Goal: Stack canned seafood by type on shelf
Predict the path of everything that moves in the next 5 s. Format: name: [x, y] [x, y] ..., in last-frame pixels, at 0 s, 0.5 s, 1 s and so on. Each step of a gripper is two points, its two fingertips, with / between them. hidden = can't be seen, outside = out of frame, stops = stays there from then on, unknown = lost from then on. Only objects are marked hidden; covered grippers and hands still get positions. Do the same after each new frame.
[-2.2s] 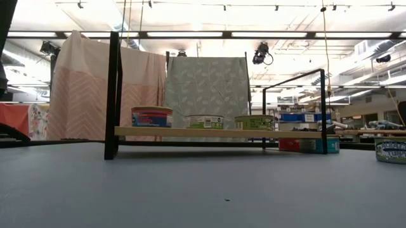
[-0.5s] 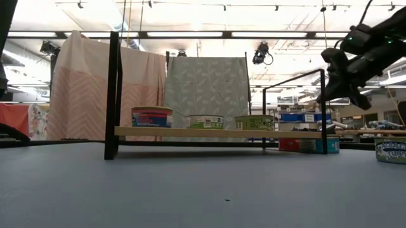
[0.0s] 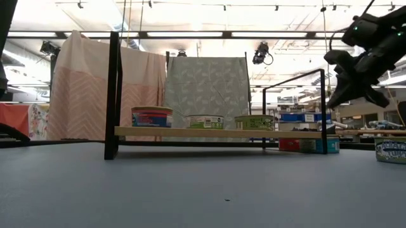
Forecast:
teal can: [320, 144] [320, 144] [320, 144] [320, 144] [320, 144] [317, 144] [314, 144] [314, 144] [315, 144] [322, 142] [334, 138]
robot's right gripper: [328, 105]/[328, 105] [339, 120]/[339, 120] [350, 128]/[350, 128] [340, 122]/[340, 122] [331, 123]/[331, 123] [335, 136]/[335, 136] [329, 137]/[329, 137] [318, 126]/[318, 126] [325, 135]/[325, 135] [344, 145]/[344, 145] [361, 140]/[361, 140]

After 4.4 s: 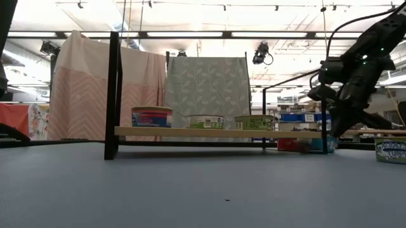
teal can: [319, 142] [331, 139] [344, 135] [343, 135] [343, 135] [343, 135] [342, 135] [341, 135] [334, 125] [324, 113] [310, 84]
robot's right gripper: [335, 141]/[335, 141] [361, 144]/[361, 144] [357, 99]/[358, 99] [319, 49]/[320, 50] [332, 65]/[339, 74] [329, 82]/[349, 93] [322, 106]/[345, 114] [326, 122]/[351, 128] [331, 126]/[346, 129] [328, 121]/[336, 125] [316, 72]/[322, 75]

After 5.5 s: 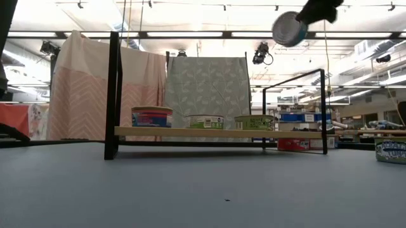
teal can: [290, 29] [264, 54] [247, 84] [250, 107] [254, 109] [257, 112] [258, 113] hidden hidden hidden hidden
robot's right gripper: [296, 19]/[297, 25] [271, 49]/[268, 49] [253, 81]/[250, 77] [261, 104]/[259, 101] [264, 105]/[262, 102] [264, 107]/[262, 104] [264, 107]/[261, 105] [269, 113]/[267, 111] [270, 112]/[268, 110] [249, 74]/[250, 72] [273, 45]/[273, 45]

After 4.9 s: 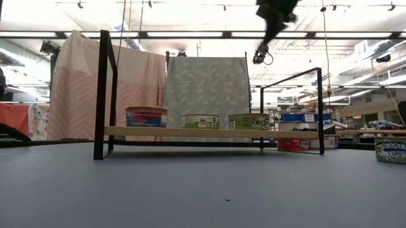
red can with barcode: [320, 142] [320, 142] [320, 142] [320, 142] [320, 142] [320, 142] [320, 142] [320, 142] [322, 141] [330, 137] [337, 135]
robot's right gripper: [264, 43]/[265, 43] [300, 80]/[300, 80] [312, 108]/[312, 108] [299, 101]/[299, 101] [320, 107]/[320, 107] [328, 129]/[328, 129] [321, 125]/[321, 125] [317, 132]/[317, 132] [321, 141]/[321, 141] [338, 147]/[338, 147] [332, 128]/[332, 128]

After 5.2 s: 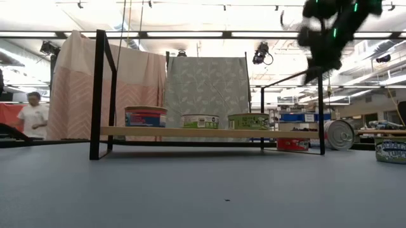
red can with barcode: [339, 135] [339, 135] [339, 135] [339, 135] [339, 135] [339, 135] [340, 135] [342, 135] [340, 131] [314, 102] [283, 48]
robot's right gripper: [303, 87]/[304, 87] [321, 70]/[319, 70] [330, 88]/[321, 89] [352, 111]/[339, 110] [343, 106]/[331, 104] [340, 117]/[325, 114] [341, 127]/[328, 123] [343, 131]/[332, 129] [341, 130]/[335, 129] [305, 93]/[305, 91] [278, 32]/[282, 39]

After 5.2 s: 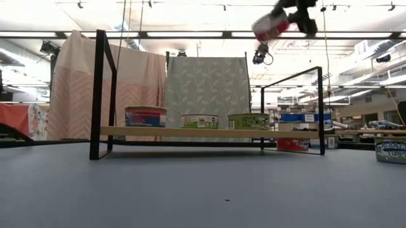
red can with barcode: [270, 26] [228, 2] [214, 34] [211, 67] [202, 87] [194, 106] [187, 117] stops
robot's right gripper: [268, 14]/[273, 25] outside/[235, 7] [214, 23]/[220, 41] [207, 74]/[217, 89] [203, 88]/[214, 103] [198, 82]/[212, 101] [186, 54]/[194, 75] [207, 3]/[207, 3] [263, 60]/[263, 60] [294, 83]/[294, 83] [304, 116]/[304, 116]

